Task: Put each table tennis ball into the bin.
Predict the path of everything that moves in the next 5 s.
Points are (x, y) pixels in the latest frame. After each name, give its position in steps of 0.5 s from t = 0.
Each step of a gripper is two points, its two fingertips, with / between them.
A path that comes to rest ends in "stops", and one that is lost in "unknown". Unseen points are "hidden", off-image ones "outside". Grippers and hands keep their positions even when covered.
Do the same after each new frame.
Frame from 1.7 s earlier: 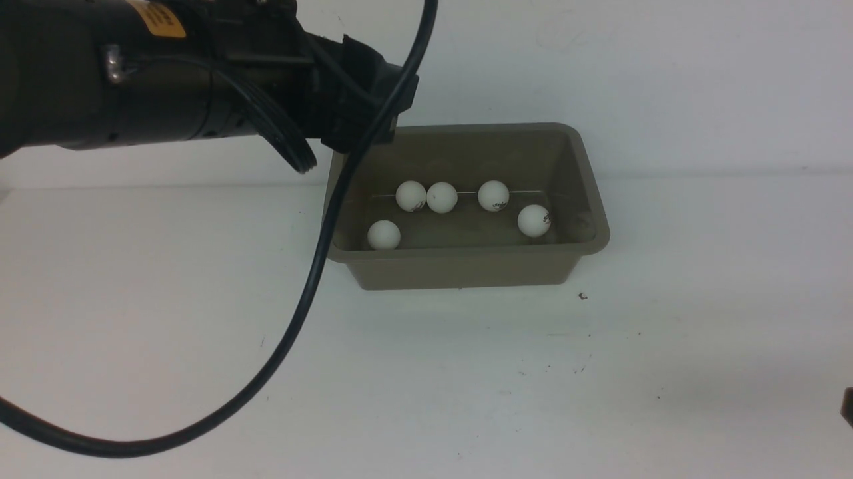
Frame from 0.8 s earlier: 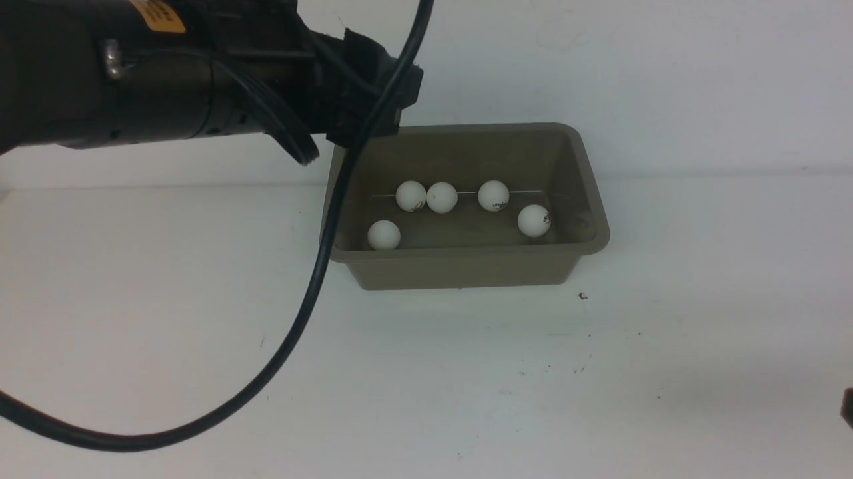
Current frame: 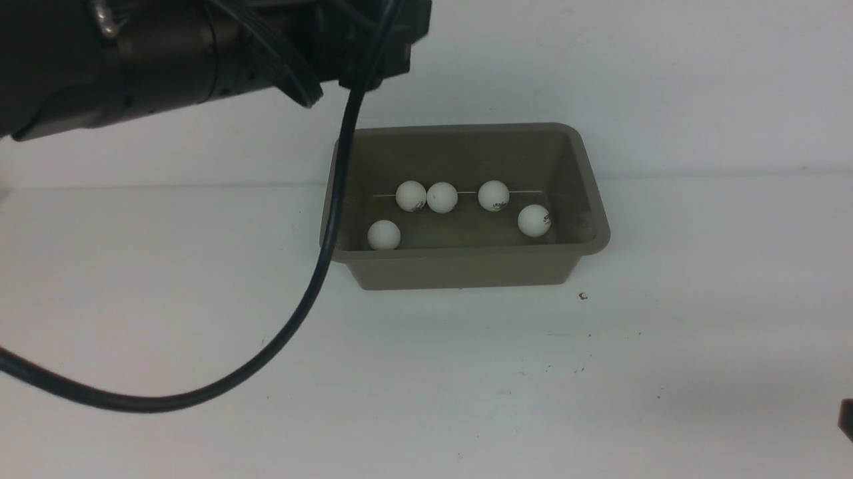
robot's left gripper: (368, 3)/(425, 15) (274, 23)/(326, 41) (96, 54)/(154, 70) outside/(55, 232) outside/(52, 408) outside/(59, 449) outside/(67, 457) outside stops

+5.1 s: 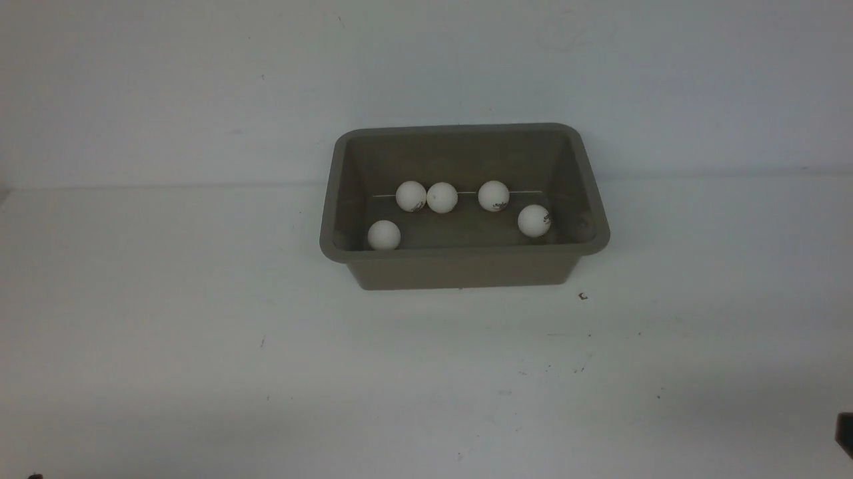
robot's right gripper: (852, 432)/outside (852, 432)/outside (852, 432)/outside outside outside outside outside stops

